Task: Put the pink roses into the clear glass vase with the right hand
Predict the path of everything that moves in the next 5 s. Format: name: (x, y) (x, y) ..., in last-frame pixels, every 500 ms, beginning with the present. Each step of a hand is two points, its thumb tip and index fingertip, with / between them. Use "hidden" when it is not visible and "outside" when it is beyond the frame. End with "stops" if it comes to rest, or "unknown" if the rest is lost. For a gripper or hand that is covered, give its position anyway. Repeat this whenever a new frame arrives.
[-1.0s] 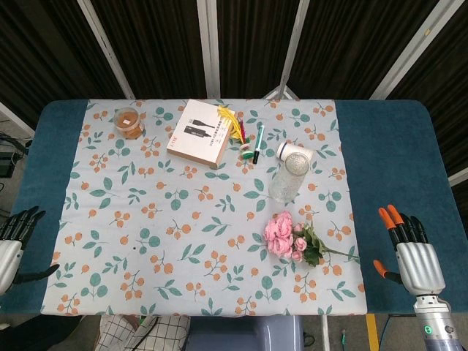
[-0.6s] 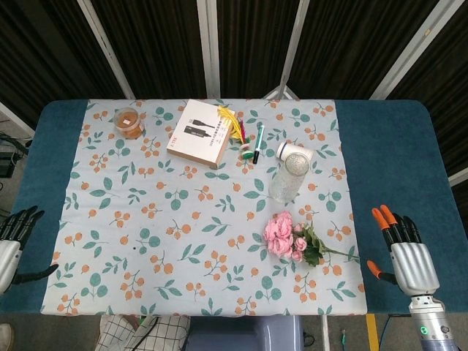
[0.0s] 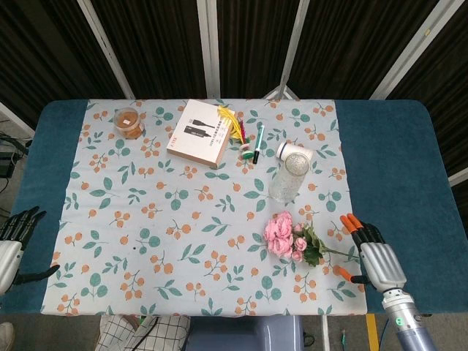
pink rose bouquet: (295, 239) (295, 238) (295, 235) (296, 233) (322, 190) (364, 131) (364, 90) (336, 96) (325, 116) (311, 125) (301, 128)
right robot hand: (339, 268)/(342, 217) (305, 265)/(306, 215) (293, 254)/(293, 204) (292, 247)/(299, 216) (313, 206)/(329, 182) (342, 142)/(374, 133) (340, 100)/(373, 97) (315, 104)/(345, 101) (306, 123)/(333, 118) (294, 132)/(320, 126) (285, 135)/(312, 126)

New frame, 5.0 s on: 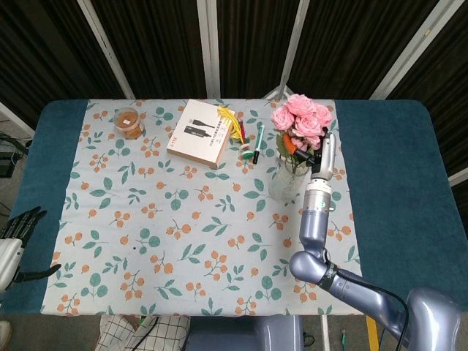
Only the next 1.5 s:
pink rose bouquet: (301, 128) (298, 132) (302, 134) (310, 140)
right robot hand: (285, 135)/(312, 126) (282, 146)/(316, 119) (288, 157)/(327, 116) (312, 173)/(350, 128)

